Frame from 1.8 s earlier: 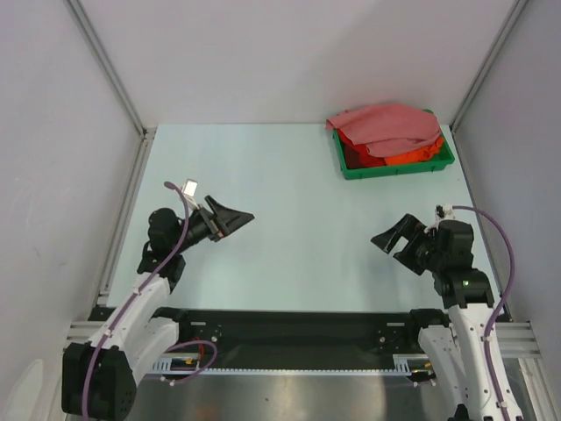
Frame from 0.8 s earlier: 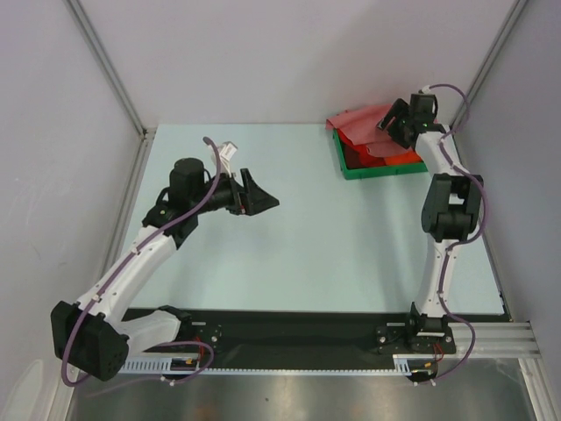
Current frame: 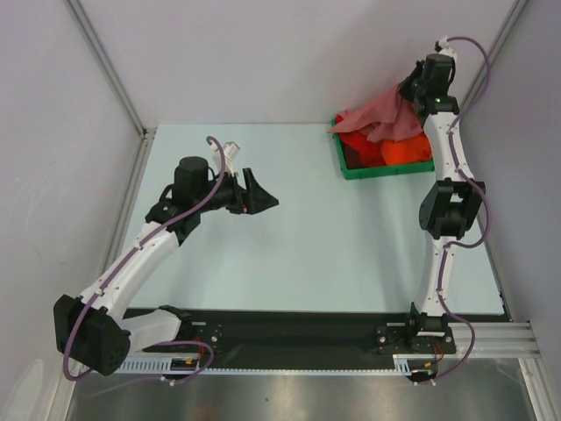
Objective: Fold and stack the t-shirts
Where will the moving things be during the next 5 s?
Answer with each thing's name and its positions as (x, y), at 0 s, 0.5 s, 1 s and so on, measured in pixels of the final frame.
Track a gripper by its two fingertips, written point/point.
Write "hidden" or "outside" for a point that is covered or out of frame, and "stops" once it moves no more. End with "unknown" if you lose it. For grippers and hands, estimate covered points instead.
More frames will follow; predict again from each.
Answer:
pink t-shirt: (386, 117) (397, 82) (354, 207) (317, 265) (310, 272) (310, 272) (310, 272) (310, 272) (310, 272) (310, 265) (294, 233)
robot's left gripper: (261, 200)/(278, 201) (256, 195)/(273, 198) (208, 176)/(236, 172) (193, 180)/(222, 176) (249, 218)/(273, 218) (247, 231)/(270, 230) (245, 234)/(268, 233) (243, 231)/(263, 230) (254, 230)/(254, 230) (247, 213)/(247, 213) (199, 168)/(199, 168)
robot's right gripper: (401, 85)/(401, 85) outside (345, 44)/(345, 44) (277, 161)/(298, 160) (346, 243)/(362, 251) (372, 267)/(385, 279) (371, 264)/(381, 274) (365, 267)/(376, 276) (362, 271)/(372, 278) (369, 256)/(369, 256) (369, 160)/(369, 160)

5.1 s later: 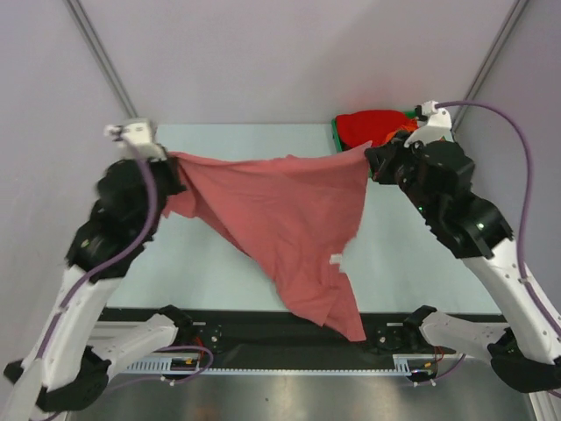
pink t-shirt: (288, 222) (204, 193) (262, 206) (242, 149) (252, 185) (263, 224) (254, 208) (253, 212) (252, 212) (250, 209) (248, 205)
robot's left gripper: (174, 156)/(174, 156) (60, 150)/(60, 150) (164, 125)/(164, 125) (122, 115)/(122, 115) (64, 150)/(64, 150) (184, 128)/(184, 128) (180, 133)/(180, 133) (145, 141)/(171, 128) (155, 219)/(173, 207) (161, 241)/(176, 227) (154, 238)/(172, 222)
robot's right gripper: (370, 148)/(370, 148) (393, 117)/(393, 117) (317, 73)/(317, 73) (333, 76)/(333, 76) (420, 92)/(420, 92) (322, 85)/(322, 85) (288, 95)/(288, 95) (298, 116)/(321, 114) (302, 235)/(320, 230) (291, 272)/(297, 270) (293, 242)/(308, 240)

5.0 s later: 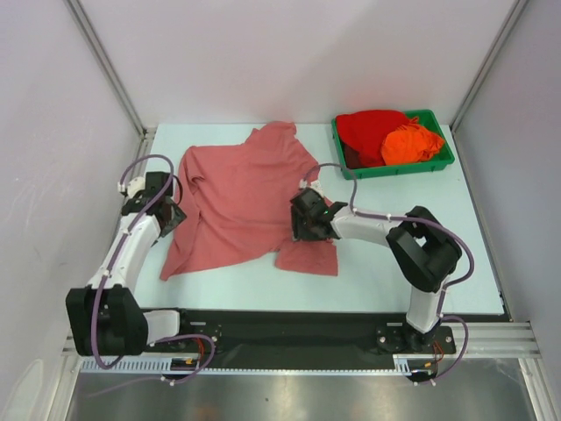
pink t-shirt: (248, 204) (269, 203) (282, 203) (282, 203) (282, 203) (283, 202) (284, 200) (284, 200) (284, 200) (282, 197) (282, 185)
robot's left gripper: (155, 238)/(174, 223) (192, 248)/(213, 240) (217, 279)/(235, 276) (216, 295)/(229, 294) (227, 294)/(231, 293) (226, 269)/(226, 269) (221, 248)/(221, 248) (223, 246)/(223, 246) (222, 244)/(222, 244) (220, 243)/(220, 243) (187, 205)/(187, 205)
robot's right gripper: (297, 238)/(312, 238) (338, 220)/(356, 223) (344, 215)/(373, 218) (349, 220)/(378, 224) (350, 226)/(379, 229) (380, 224)/(402, 234) (389, 253)/(401, 261) (392, 249)/(400, 254) (391, 247)/(397, 251) (390, 246)/(390, 246) (406, 168)/(406, 168)

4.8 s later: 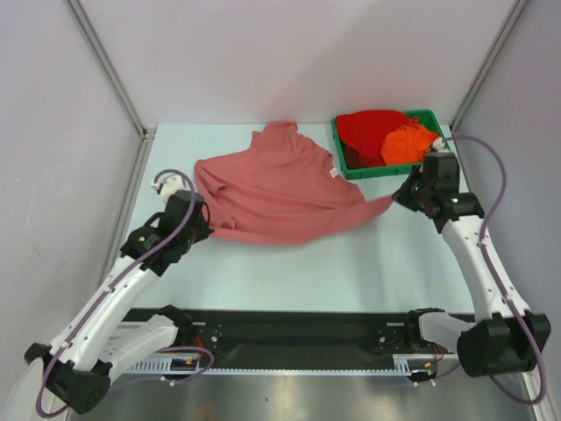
pink t-shirt: (279, 190) (287, 174) (298, 232) (264, 193) (257, 198) (278, 225) (265, 218) (249, 193) (247, 187) (245, 188) (235, 179)
robot's left gripper: (204, 223)/(204, 223) (122, 191)/(122, 191) (125, 180)/(125, 180) (93, 162)/(93, 162) outside outside (127, 134)/(127, 134) (139, 144)/(139, 144) (146, 143)/(146, 143) (136, 146)/(136, 146) (102, 136)/(102, 136)
robot's right gripper: (396, 196)/(396, 196) (441, 128)/(441, 128) (461, 109)/(461, 109) (452, 77)/(452, 77) (534, 82)/(534, 82) (488, 44)/(488, 44) (334, 65)/(334, 65) (316, 78)/(316, 78) (308, 87)/(308, 87) (308, 83)/(308, 83) (318, 68)/(318, 68)

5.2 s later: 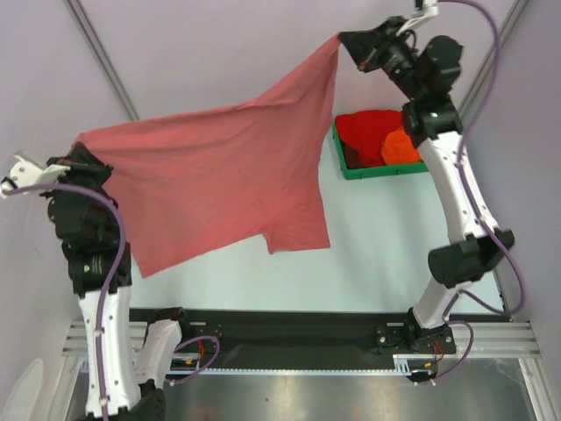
pink t-shirt: (228, 172) (253, 181) (268, 223) (269, 230) (257, 219) (252, 208) (251, 210) (249, 212) (249, 216) (249, 221) (249, 223)
robot's left gripper: (78, 141)/(78, 141) (43, 171)/(43, 171) (23, 199)/(23, 199) (108, 173)/(108, 173) (134, 173)/(134, 173) (138, 167)/(138, 167) (134, 167)/(134, 167) (136, 169)/(136, 169) (139, 180)/(139, 180) (144, 193)/(144, 193) (146, 204)/(146, 204)
robot's right gripper: (342, 34)/(342, 34) (419, 52)/(419, 52) (463, 55)/(463, 55) (337, 58)/(337, 58) (304, 79)/(304, 79) (301, 78)/(301, 78) (305, 96)/(305, 96) (308, 98)/(308, 98) (310, 111)/(310, 111) (318, 129)/(318, 129) (326, 133)/(326, 133)

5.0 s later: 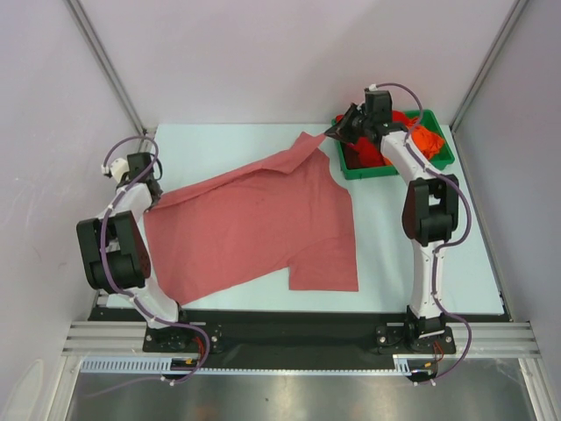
robot's left gripper: (146, 204)/(146, 204) (149, 212)/(149, 212) (135, 214)/(147, 198) (156, 205)/(160, 201) (161, 204)/(163, 202) (161, 205)/(162, 204) (159, 206)/(160, 205) (158, 207)/(160, 204) (150, 194)/(158, 184) (170, 197)/(177, 189) (173, 197)/(180, 189)
robot's right gripper: (327, 134)/(327, 134) (329, 154)/(329, 154) (325, 160)/(338, 163) (306, 143)/(321, 143) (303, 144)/(316, 146) (302, 143)/(307, 145) (311, 148)/(312, 149) (309, 145)/(323, 147) (297, 144)/(319, 142) (285, 196)/(299, 190) (293, 200)/(305, 195)

